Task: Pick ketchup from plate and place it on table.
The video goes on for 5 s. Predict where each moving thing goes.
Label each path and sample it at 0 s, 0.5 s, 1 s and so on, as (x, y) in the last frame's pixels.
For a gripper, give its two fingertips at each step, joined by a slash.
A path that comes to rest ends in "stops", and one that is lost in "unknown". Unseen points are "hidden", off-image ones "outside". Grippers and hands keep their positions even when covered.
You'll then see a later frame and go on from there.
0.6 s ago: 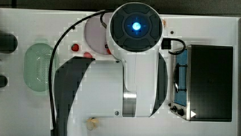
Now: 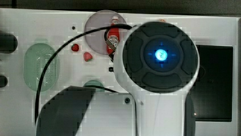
red ketchup bottle: (113, 37) (113, 37) (113, 37) (113, 37) (113, 37) (114, 37) (114, 35) (114, 31) (114, 23) (125, 34) (135, 55)
gripper: (141, 84)/(120, 64) (133, 66)/(114, 50) (127, 54)/(109, 45) (127, 45)/(110, 42) (122, 43)/(106, 41) (120, 46)/(105, 44) (118, 43)/(107, 42) (118, 39)/(107, 38) (120, 35)/(107, 33) (128, 42)/(113, 37) (138, 73)/(125, 68)

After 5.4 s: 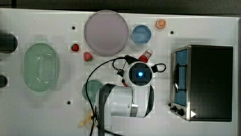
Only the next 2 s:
red ketchup bottle: (137, 70) (131, 77) stops
gripper: (137, 80)/(126, 75) (135, 85)/(120, 79) (136, 80)/(120, 71) (141, 65)/(122, 51) (144, 72)/(123, 54)

